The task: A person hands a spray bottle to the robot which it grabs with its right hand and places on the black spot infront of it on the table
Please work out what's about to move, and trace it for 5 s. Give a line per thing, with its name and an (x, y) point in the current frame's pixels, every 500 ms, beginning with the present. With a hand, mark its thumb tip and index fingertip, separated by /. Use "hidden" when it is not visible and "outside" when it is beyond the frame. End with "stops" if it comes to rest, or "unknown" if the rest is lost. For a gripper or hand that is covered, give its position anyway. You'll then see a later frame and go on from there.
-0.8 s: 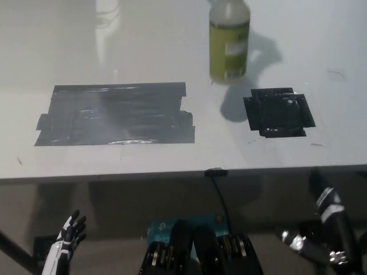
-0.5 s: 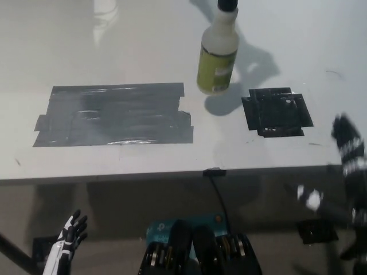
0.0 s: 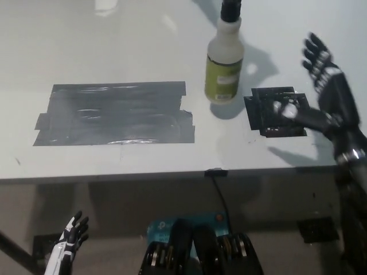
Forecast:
spray bottle with green label: (225, 57) (223, 51) (220, 53) (211, 48) (211, 36) (250, 44) (285, 56) (296, 68) (291, 69) (286, 74) (283, 76)
left robot hand: (73, 229)/(80, 212) (76, 230)/(84, 212) (77, 229)/(84, 211) (79, 229)/(85, 210) stops
right robot hand: (266, 105)/(311, 33) (209, 72)/(241, 17) (191, 66)/(233, 23) (186, 74)/(218, 41) (182, 52)/(216, 36) (221, 60)/(254, 46) (258, 74)/(289, 60) (270, 90)/(298, 75) (264, 89)/(294, 77) (261, 100)/(288, 82) (256, 110)/(286, 84)

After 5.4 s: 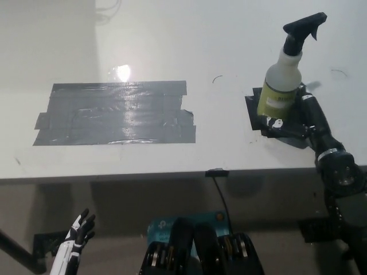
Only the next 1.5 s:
right robot hand: (257, 119)/(295, 82) (301, 95)/(352, 43) (309, 175)/(359, 110) (271, 256)/(308, 192)

